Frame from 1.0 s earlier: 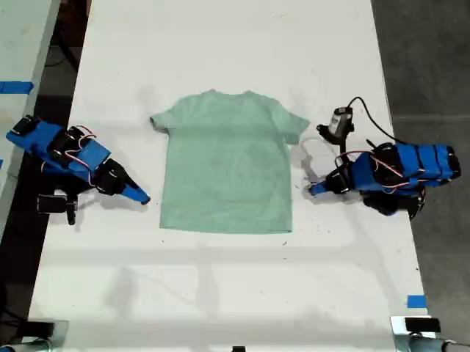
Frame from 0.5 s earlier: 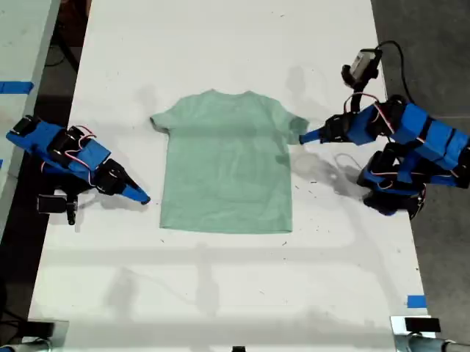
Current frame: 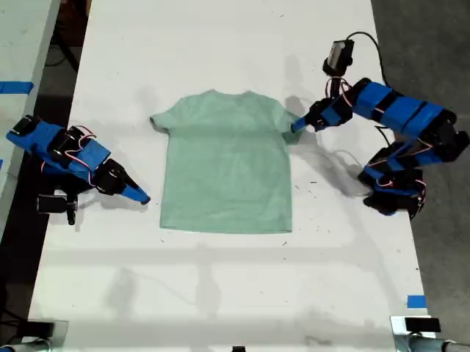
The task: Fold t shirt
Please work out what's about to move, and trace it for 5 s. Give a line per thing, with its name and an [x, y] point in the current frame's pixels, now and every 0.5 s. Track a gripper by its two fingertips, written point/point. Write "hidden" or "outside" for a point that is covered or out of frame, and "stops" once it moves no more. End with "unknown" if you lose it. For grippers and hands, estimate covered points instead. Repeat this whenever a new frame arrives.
light green t-shirt: [228, 161] [228, 161] [239, 155] [234, 159] stops
robot's right gripper: [316, 126]/[300, 124] [315, 124]/[302, 122] [313, 98]/[311, 98] [247, 120]/[243, 121] [286, 88]/[281, 87] [311, 164]/[310, 164] [318, 170]/[318, 170] stops

